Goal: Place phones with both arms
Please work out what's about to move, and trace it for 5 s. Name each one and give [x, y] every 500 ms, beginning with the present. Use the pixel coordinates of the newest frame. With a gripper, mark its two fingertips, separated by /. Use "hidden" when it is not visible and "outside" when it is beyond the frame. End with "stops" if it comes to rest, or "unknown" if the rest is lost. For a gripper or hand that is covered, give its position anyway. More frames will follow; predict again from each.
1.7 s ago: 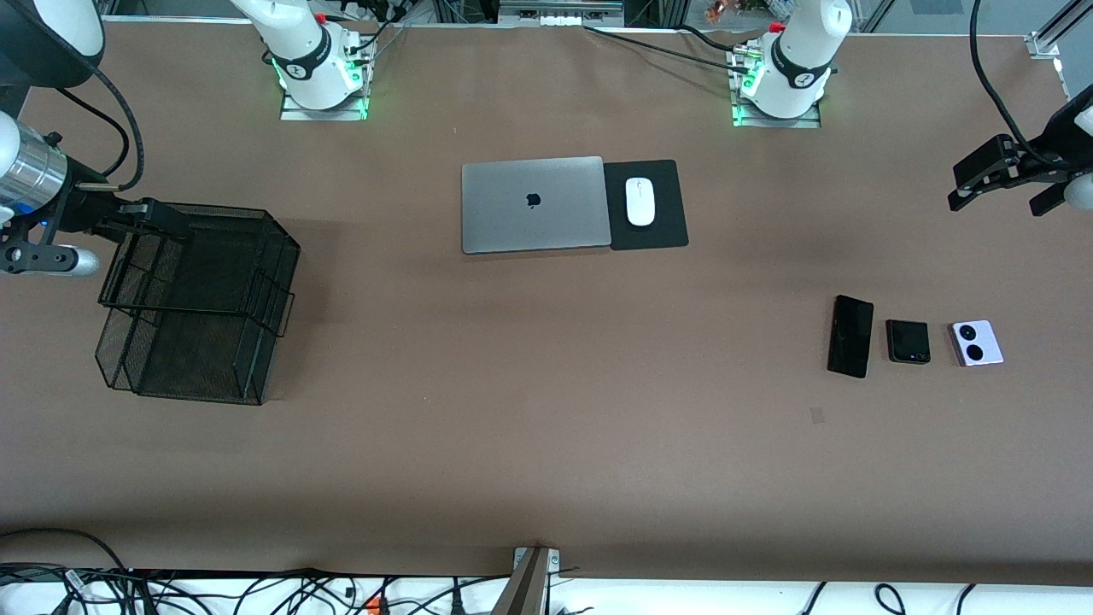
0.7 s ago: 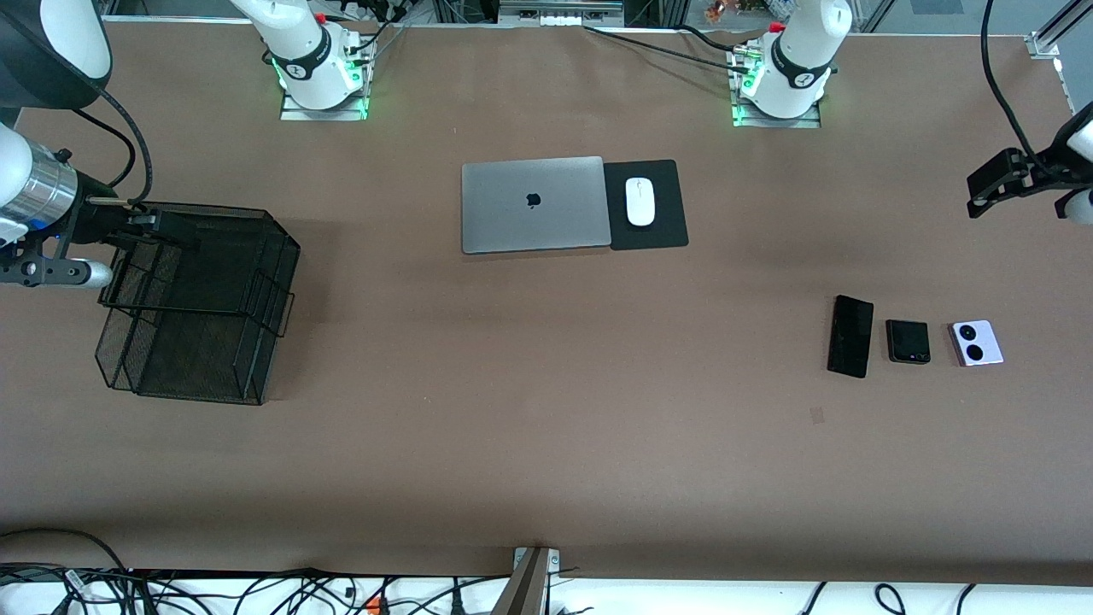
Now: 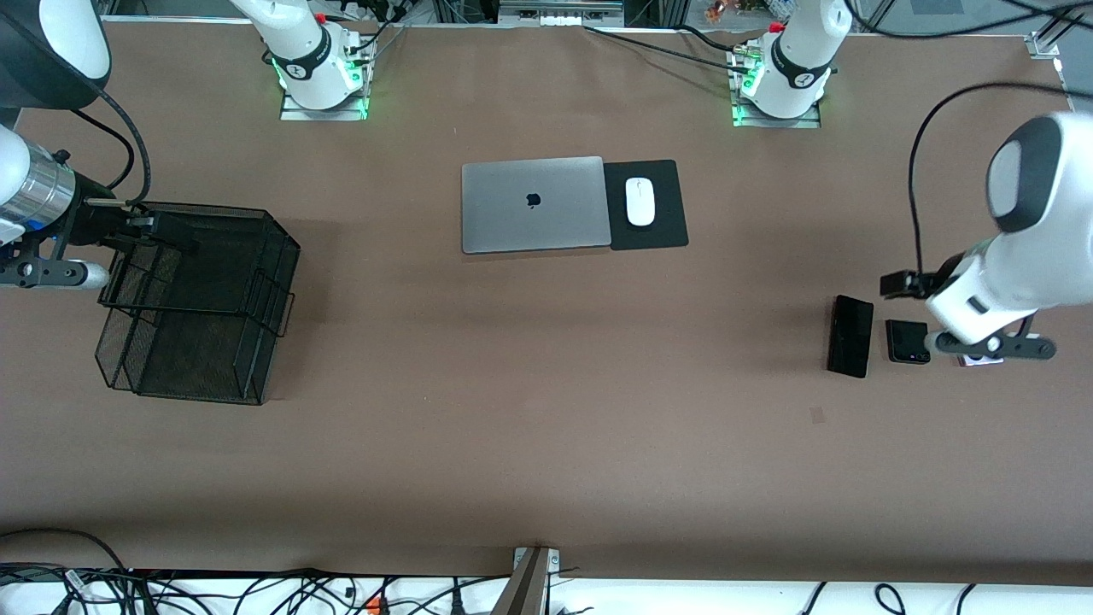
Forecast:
robot's left gripper: [889, 294]/[953, 297] [866, 338]/[924, 350] [831, 335]/[879, 349] [829, 324]/[875, 337] [835, 324]/[881, 337] [829, 325]/[873, 338] [828, 325]/[871, 338] [827, 326]/[868, 339] [830, 328]/[867, 339] [840, 337]/[878, 348] [831, 347]/[871, 354]

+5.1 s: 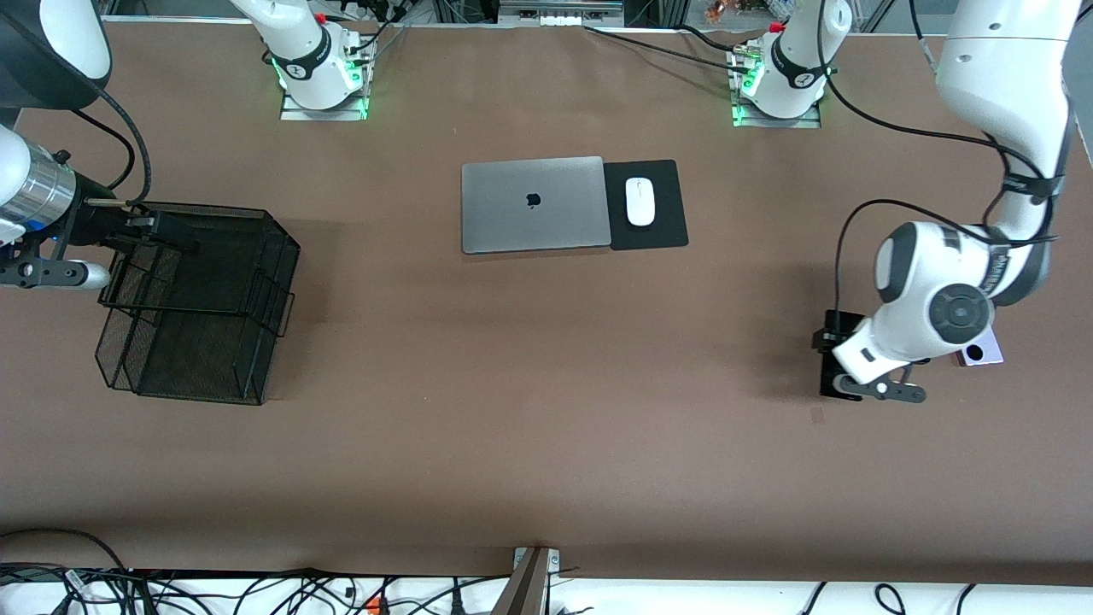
long black phone: [842, 357] [762, 351] [682, 346] [609, 340] [567, 353] [532, 337] [528, 339] stops
robot's left gripper: [821, 347]/[861, 354] [735, 350]/[775, 349] [651, 343]/[689, 340] [584, 335]/[621, 333] [543, 349]/[579, 344] [510, 332]/[547, 329] [502, 331]/[539, 331] [499, 333]/[543, 334] [508, 339]/[554, 338] [556, 347]/[605, 347] [632, 353]/[683, 359]

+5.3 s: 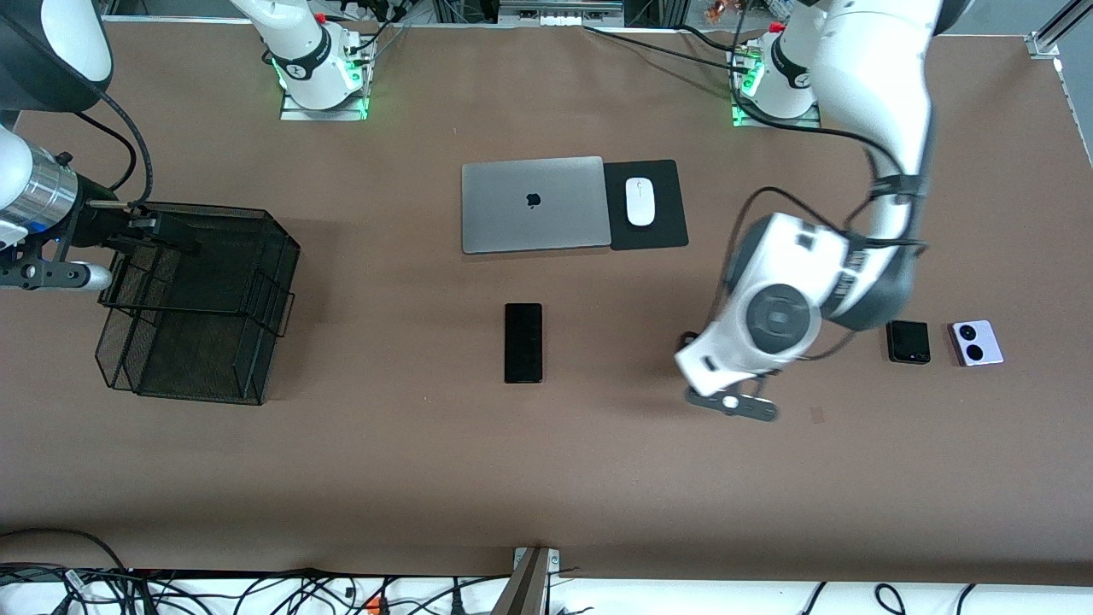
robot's left gripper: [698, 352]/[751, 364] [780, 354]/[833, 373] [847, 357]/[900, 384] [844, 355]/[897, 384] [895, 366]/[949, 394] [905, 370]/[958, 391] [899, 370]/[949, 381] [906, 366]/[957, 375] [908, 362]/[958, 370] [914, 354]/[961, 358] [897, 350]/[943, 352]
robot's right gripper: [135, 250]/[195, 252] [135, 250]/[195, 252] [135, 250]/[195, 252] [135, 250]/[196, 252] [135, 250]/[196, 252] [135, 250]/[196, 252] [135, 250]/[196, 252] [142, 251]/[202, 254] [252, 276]/[305, 277] [416, 301]/[469, 302] [477, 323]/[524, 317]

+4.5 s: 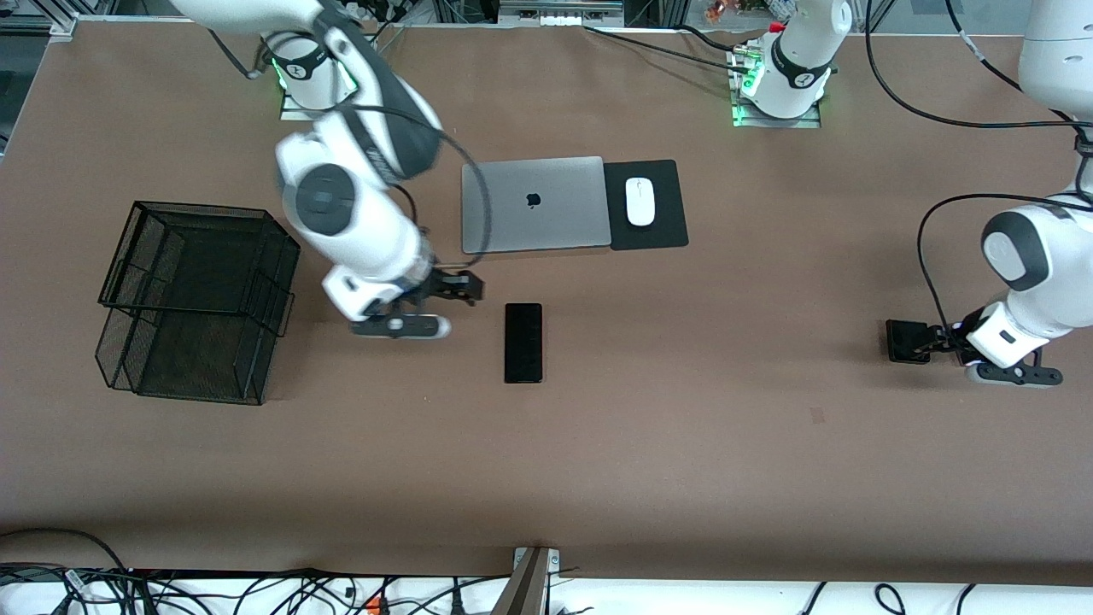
long black phone: [523, 343] [523, 343] [523, 343] [523, 343] [523, 343] [523, 343] [524, 343] [524, 343] [524, 344] [497, 353] [401, 357]
robot's left gripper: [913, 354]/[961, 358] [896, 349]/[942, 352] [890, 349]/[935, 351] [888, 349]/[933, 351] [892, 348]/[936, 348] [890, 346]/[933, 346] stops
robot's right gripper: [419, 301]/[471, 302] [478, 323]/[525, 318] [494, 338]/[538, 329] [500, 348]/[544, 339] [499, 349]/[542, 342] [502, 347]/[545, 339] [502, 348]/[545, 340] [505, 349]/[545, 340] [506, 349]/[542, 340] [484, 354]/[521, 347] [382, 365]/[426, 363]

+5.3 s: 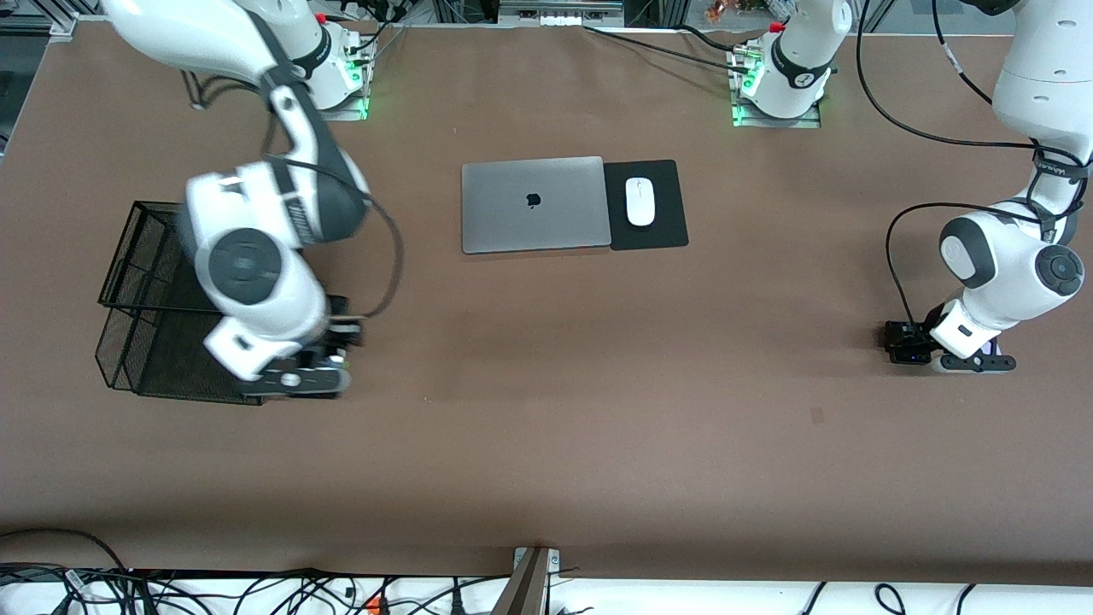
long black phone: [319, 347] [173, 277] [152, 244] [160, 249] [158, 253] stops
small square black phone: [909, 342] [910, 343] [926, 348] [912, 365] [846, 371] [787, 376] hidden hidden hidden [552, 347] [548, 349]
robot's left gripper: [889, 347]/[924, 348] [890, 348]/[926, 348] [905, 353]/[941, 355] [890, 370]/[930, 371] [832, 382]/[873, 379] [754, 382]/[794, 377] [676, 378]/[714, 372] [623, 361]/[660, 356] [582, 350]/[619, 346] [543, 340]/[581, 340] [523, 350]/[561, 351]
robot's right gripper: [286, 345]/[336, 344] [139, 276]/[195, 276] [130, 245]/[179, 247] [142, 253]/[188, 256] [140, 249]/[185, 254] [128, 254]/[173, 259] [125, 260]/[171, 265] [112, 271]/[166, 277] [110, 287]/[167, 292] [115, 295]/[174, 298] [123, 295]/[181, 297]

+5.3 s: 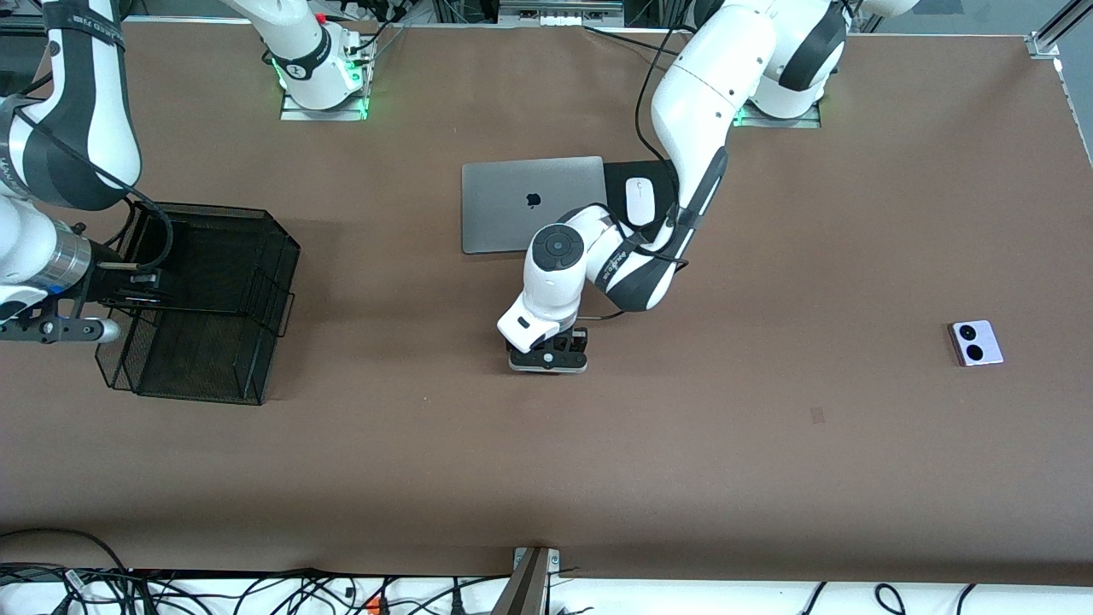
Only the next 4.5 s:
robot's left gripper: [524, 354]/[561, 355] [517, 354]/[563, 356] [535, 366]/[582, 365] [577, 377]/[625, 375] [634, 363]/[686, 366] [711, 359]/[765, 370] [787, 361]/[841, 378] [863, 353]/[919, 378] [913, 357]/[971, 380] [913, 358]/[970, 382]
robot's right gripper: [127, 296]/[185, 298] [131, 297]/[189, 298] [132, 297]/[191, 297] [149, 296]/[207, 296] [270, 297]/[325, 297] [427, 328]/[478, 332] [510, 345]/[557, 350] [520, 353]/[564, 357] stops

